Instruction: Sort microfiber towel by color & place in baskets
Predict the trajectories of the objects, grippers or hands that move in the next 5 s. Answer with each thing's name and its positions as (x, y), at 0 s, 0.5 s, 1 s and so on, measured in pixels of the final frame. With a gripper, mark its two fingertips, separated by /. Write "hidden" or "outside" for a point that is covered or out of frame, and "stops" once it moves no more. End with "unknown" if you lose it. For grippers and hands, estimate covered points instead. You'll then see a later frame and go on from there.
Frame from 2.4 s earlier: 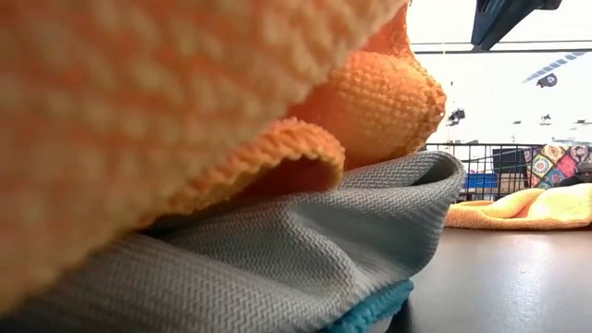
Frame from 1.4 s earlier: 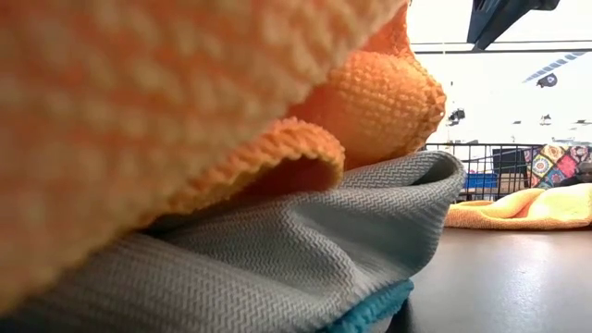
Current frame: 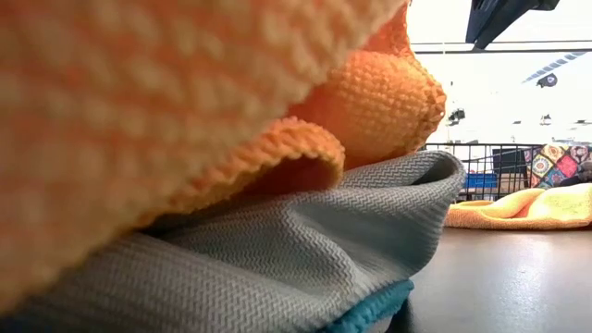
orange microfiber towel: hidden hidden hidden hidden (414, 75) (420, 105) (410, 115) hidden (418, 141) (418, 142) (417, 146)
black gripper: (468, 42)/(479, 48) (463, 39)/(475, 46) (460, 37)/(470, 44) (457, 35)/(467, 42) stops

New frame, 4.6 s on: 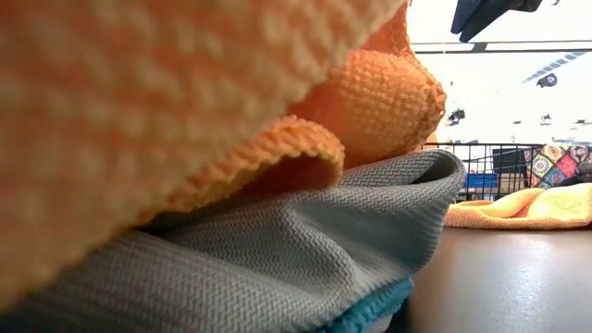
orange microfiber towel: (418, 142) (417, 146) hidden hidden (416, 148) (422, 148) (430, 147) (438, 147) stops

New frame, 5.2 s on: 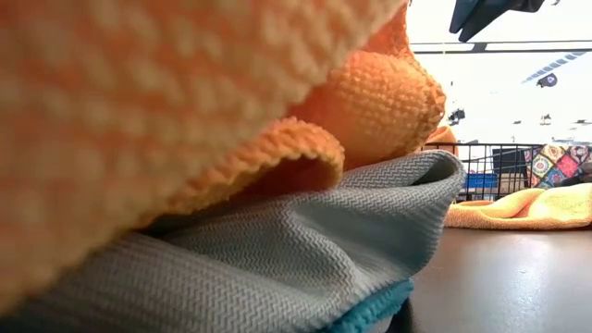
black gripper: (452, 32)/(462, 42) (452, 32)/(462, 42) (452, 32)/(462, 42) (452, 32)/(462, 42) (451, 32)/(462, 42) (450, 31)/(461, 41) (450, 36)/(461, 45) (451, 43)/(462, 51) (451, 47)/(462, 55) stops

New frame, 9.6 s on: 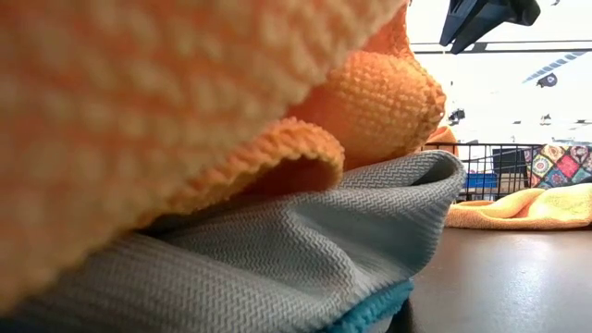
black gripper: (443, 44)/(454, 54) (443, 44)/(454, 54) (442, 44)/(453, 54) (442, 44)/(453, 54) (442, 44)/(453, 54) (446, 51)/(457, 59) (455, 66)/(466, 73) (463, 81)/(475, 87) (465, 87)/(476, 92) stops

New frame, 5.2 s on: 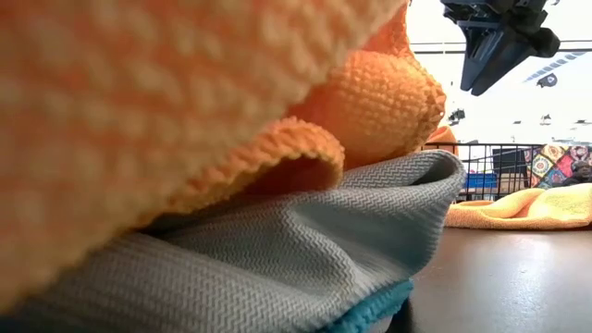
black gripper: (463, 90)/(475, 95) (460, 88)/(471, 94) (456, 86)/(468, 93) (451, 83)/(463, 90) (438, 73)/(449, 83) outside outside outside (522, 106)/(530, 117) (546, 127)/(558, 134) (561, 146)/(579, 146)

